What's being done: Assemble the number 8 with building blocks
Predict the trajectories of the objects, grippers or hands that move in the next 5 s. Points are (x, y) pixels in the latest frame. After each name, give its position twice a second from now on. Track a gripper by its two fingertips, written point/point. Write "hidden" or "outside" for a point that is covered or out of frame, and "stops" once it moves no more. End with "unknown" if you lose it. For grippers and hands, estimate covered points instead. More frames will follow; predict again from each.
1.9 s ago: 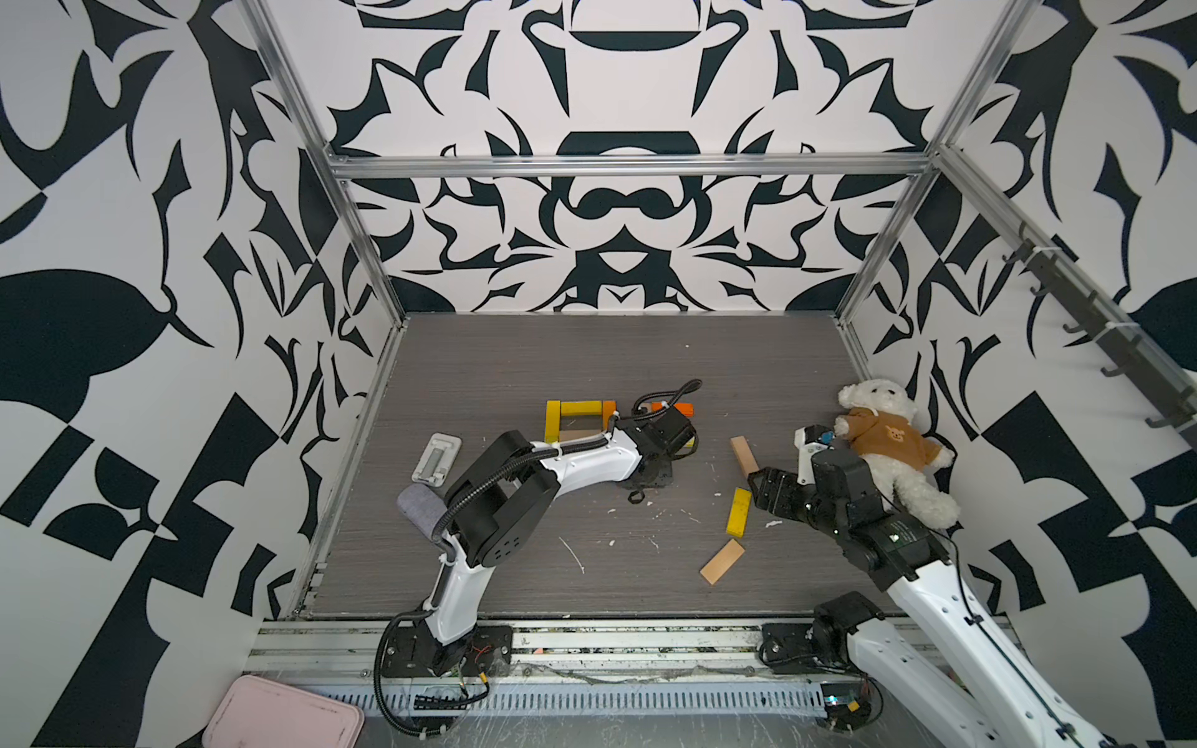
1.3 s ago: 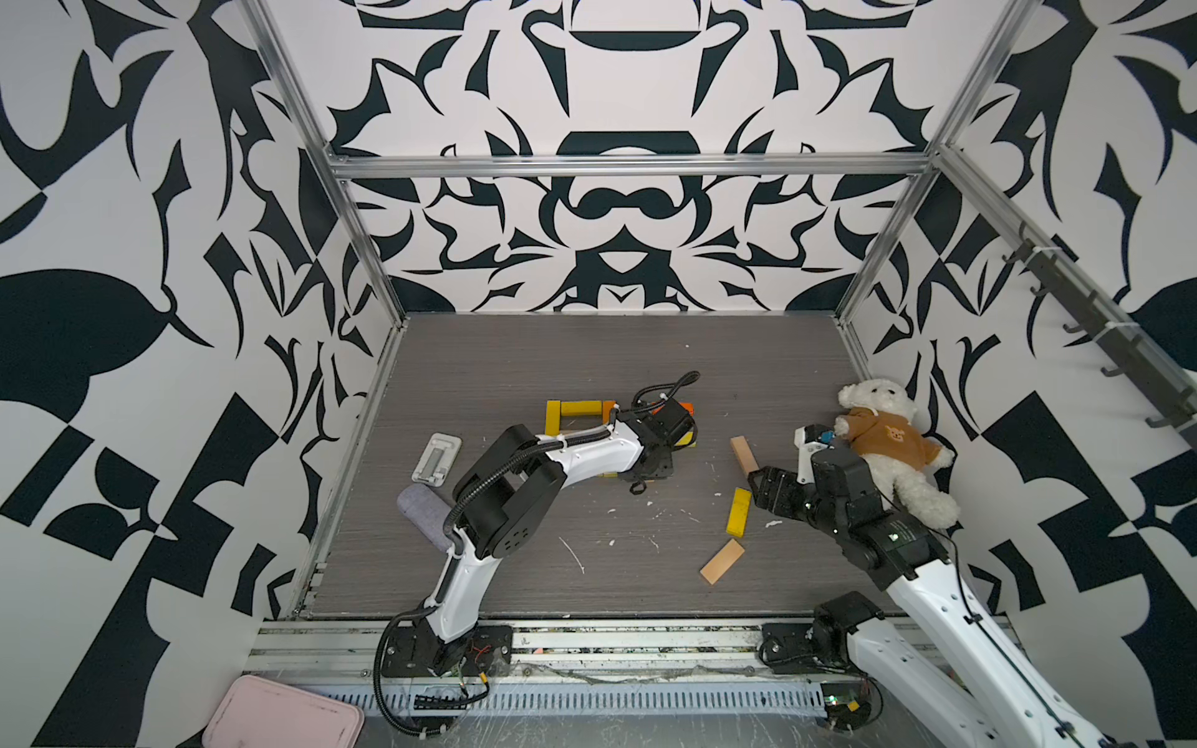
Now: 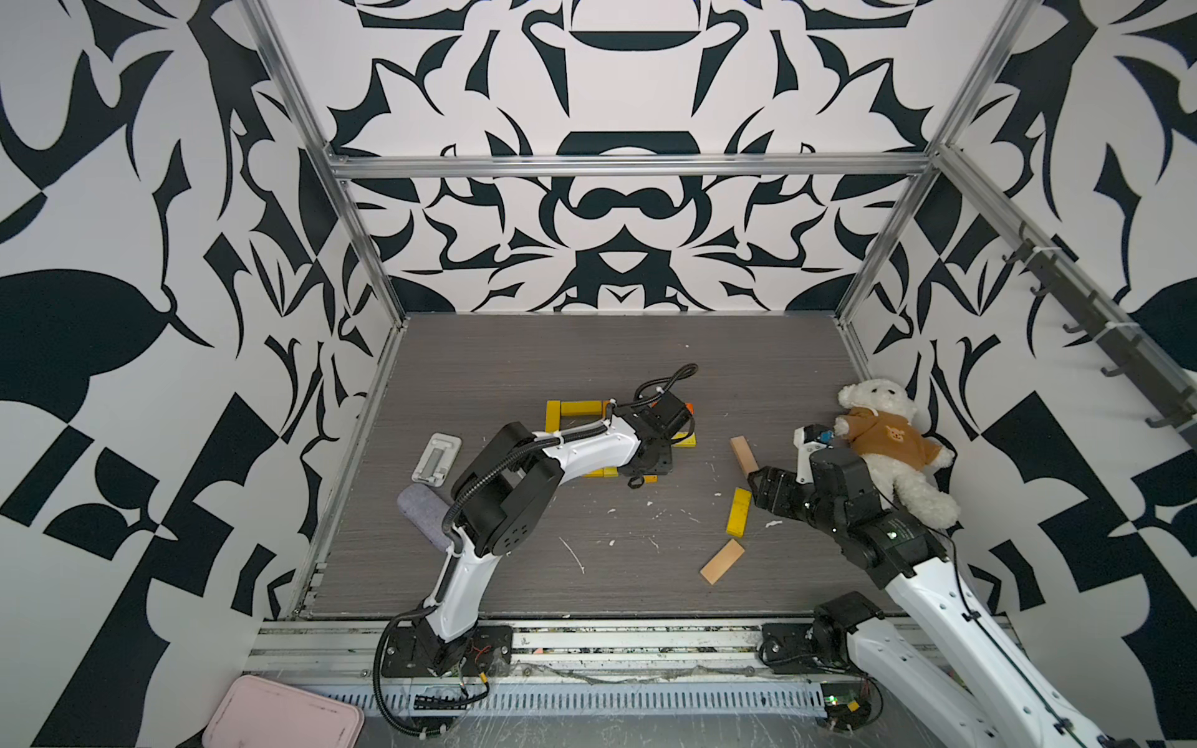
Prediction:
plain wooden block: (744, 456) (744, 456) (744, 456) (744, 456) (744, 456) (744, 456) (744, 456) (745, 456) (746, 456) (743, 450) (727, 437)
left gripper: (640, 464)/(658, 464) (640, 464)/(658, 464) (638, 462)/(660, 462) (668, 454)/(681, 451) (661, 438)/(679, 425) (651, 437)/(675, 416) (647, 450)/(676, 429) (643, 455)/(674, 435) stops
right gripper: (748, 477)/(756, 501) (748, 477)/(756, 501) (748, 477)/(756, 501) (746, 479)/(754, 503) (745, 459)/(749, 485) (742, 446)/(748, 467) (735, 449)/(753, 460) (735, 453)/(756, 457) (735, 452)/(756, 454) (733, 446)/(753, 448) (719, 433)/(738, 435)

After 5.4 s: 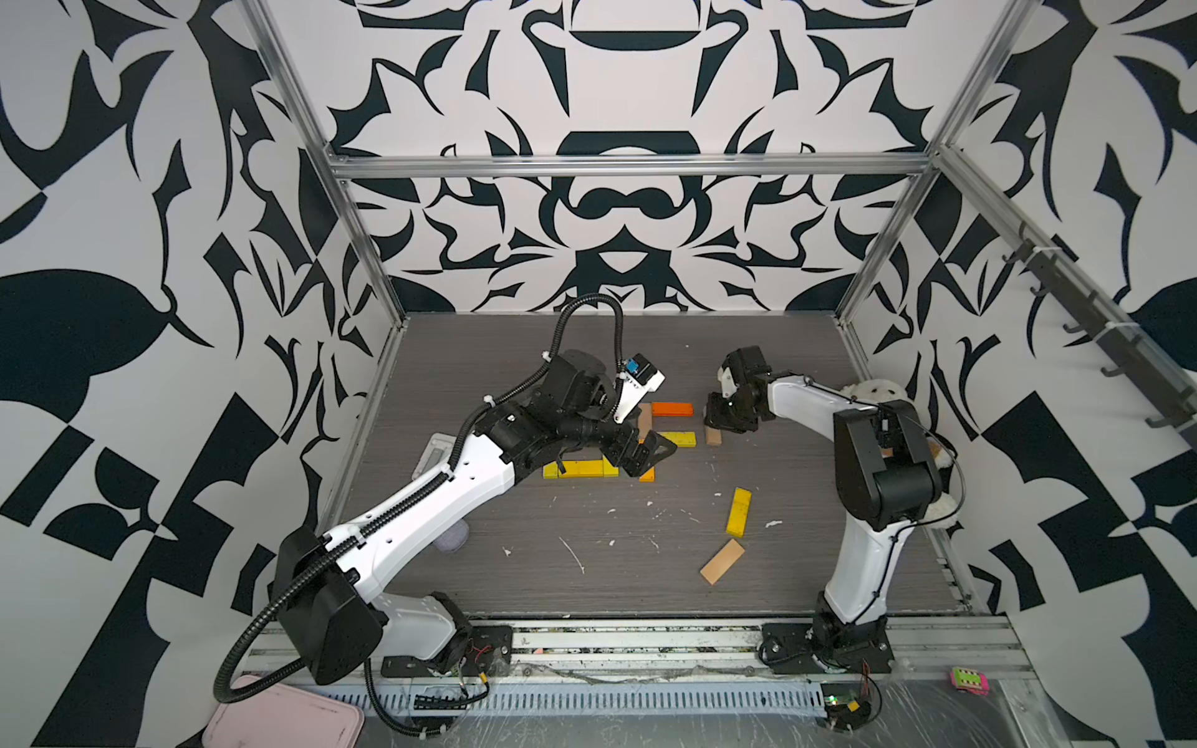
left gripper: (645, 469)/(677, 449) (645, 469)/(677, 449) (645, 469)/(677, 449) (645, 469)/(677, 449) (645, 470)/(677, 449) (645, 472)/(677, 451) (646, 474)/(678, 451) (649, 480)/(682, 459) (647, 502)/(687, 484) (631, 518)/(677, 503) (632, 518)/(677, 503)
right gripper: (705, 423)/(724, 424) (697, 417)/(715, 419) (694, 415)/(713, 419) (694, 415)/(713, 419) (693, 416)/(713, 421) (691, 419)/(713, 424) (690, 416)/(712, 422) (699, 421)/(718, 432) (725, 469)/(741, 482) (733, 503)/(751, 513) (728, 513)/(750, 518)

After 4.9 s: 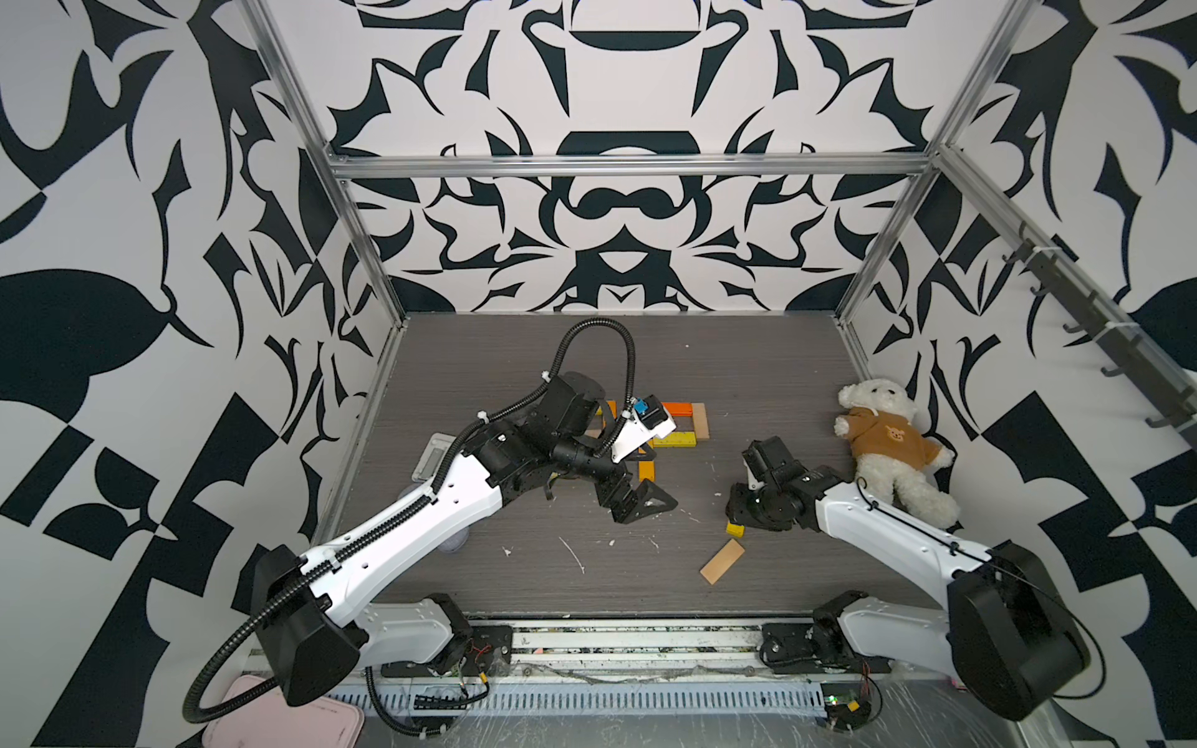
yellow block: (739, 512) (739, 512) (731, 501) (722, 482) (715, 468) (709, 460) stops
left gripper: (632, 518)/(677, 503) (630, 518)/(677, 503) (626, 520)/(674, 503) (625, 517)/(673, 497) (625, 516)/(673, 494) (625, 516)/(673, 494) (625, 516)/(673, 494) (634, 521)/(680, 499) (651, 529)/(690, 507) (701, 565)/(729, 539) (720, 559)/(747, 573)
right gripper: (728, 512)/(750, 518) (729, 514)/(750, 518) (722, 503)/(742, 507) (713, 482)/(733, 486) (705, 468)/(726, 472) (699, 460)/(720, 464) (695, 460)/(719, 465) (703, 457)/(722, 468) (718, 451)/(729, 471) (766, 483)/(792, 524) (800, 539)/(833, 590)

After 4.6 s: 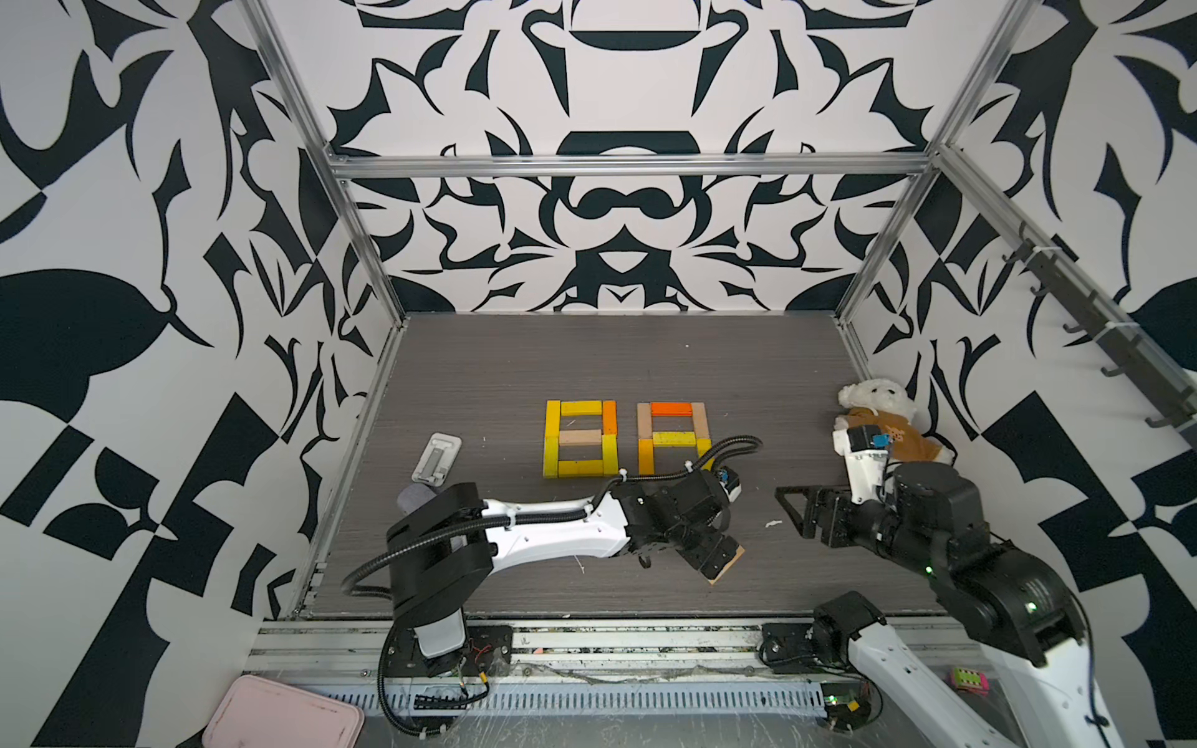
plain wooden block: (722, 561) (722, 561) (722, 561) (722, 563) (722, 563) hidden hidden (688, 481) (683, 476) stops
left gripper: (711, 572)/(737, 546) (722, 555)/(750, 580) (714, 555)/(735, 574) (714, 557)/(733, 574) (714, 557)/(733, 574) (698, 518)/(709, 535) (681, 479)/(685, 496) (680, 474)/(680, 491) (678, 468)/(678, 485) stops
right gripper: (776, 490)/(804, 535) (806, 552)/(840, 604) (808, 568)/(842, 619) (808, 568)/(842, 619) (808, 568)/(842, 619) (790, 547)/(827, 599) (772, 525)/(812, 580) stops

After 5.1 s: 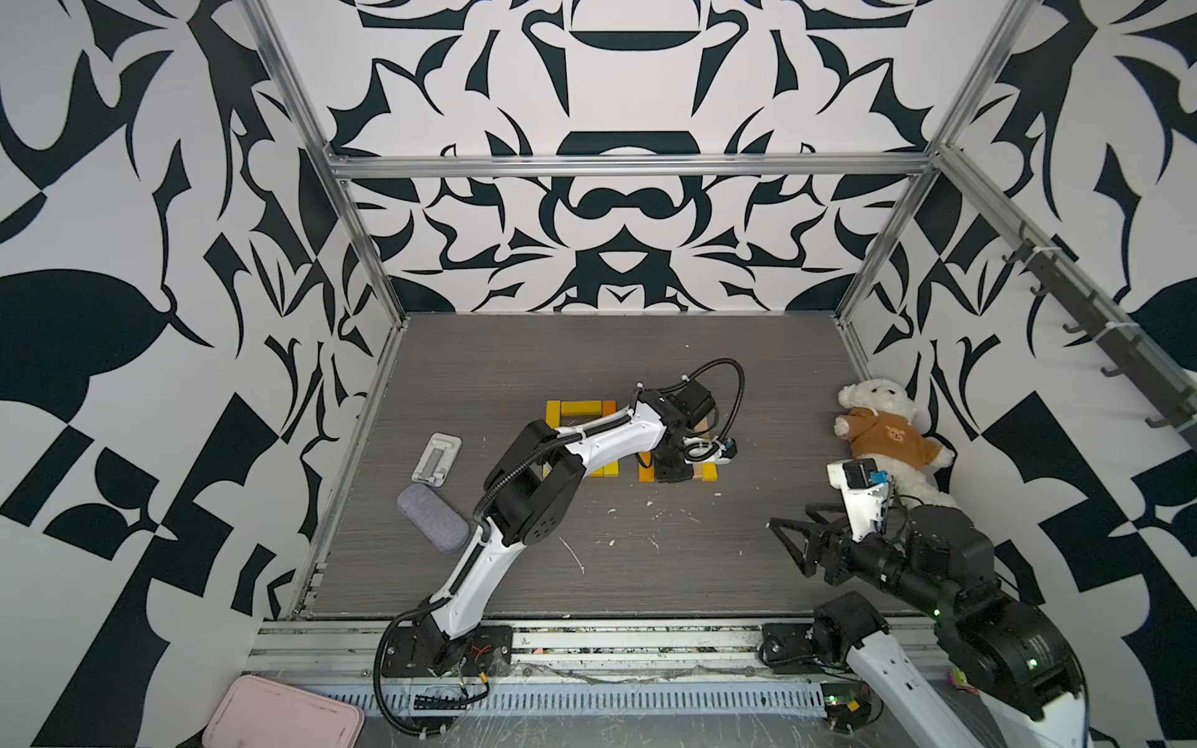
left gripper: (675, 464)/(675, 481) (675, 463)/(675, 481) (676, 461)/(676, 481) (681, 461)/(675, 483) (687, 455)/(672, 482) (678, 436)/(676, 466) stops
right gripper: (769, 522)/(806, 574) (769, 519)/(804, 572) (769, 516)/(803, 567) (758, 502)/(787, 546) (730, 475)/(751, 506) (711, 451)/(728, 471) (699, 453)/(719, 472) stops

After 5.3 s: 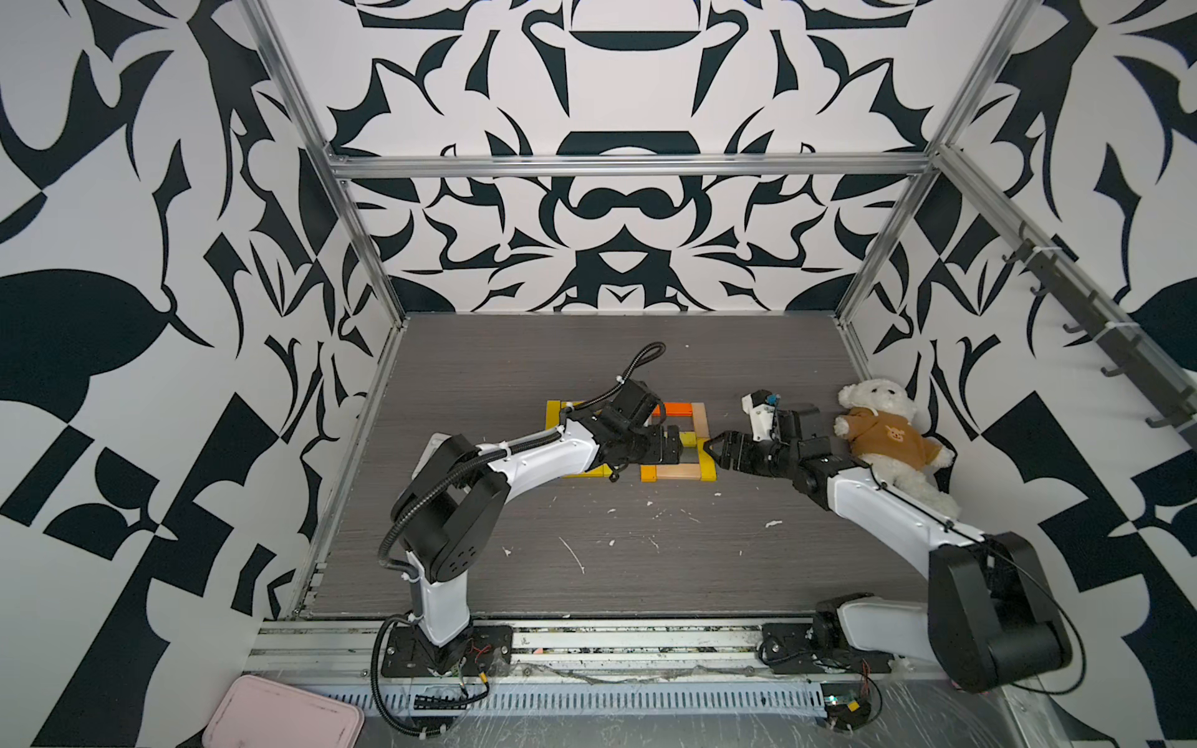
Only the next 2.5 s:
left gripper: (679, 430)/(679, 462) (636, 432)/(634, 466) (537, 424)/(537, 458) (514, 441)/(514, 474) (498, 436)/(501, 470) (512, 423)/(509, 460)
right gripper: (703, 445)/(722, 466) (729, 438)/(739, 467) (757, 424)/(754, 454) (755, 434)/(753, 463) stops

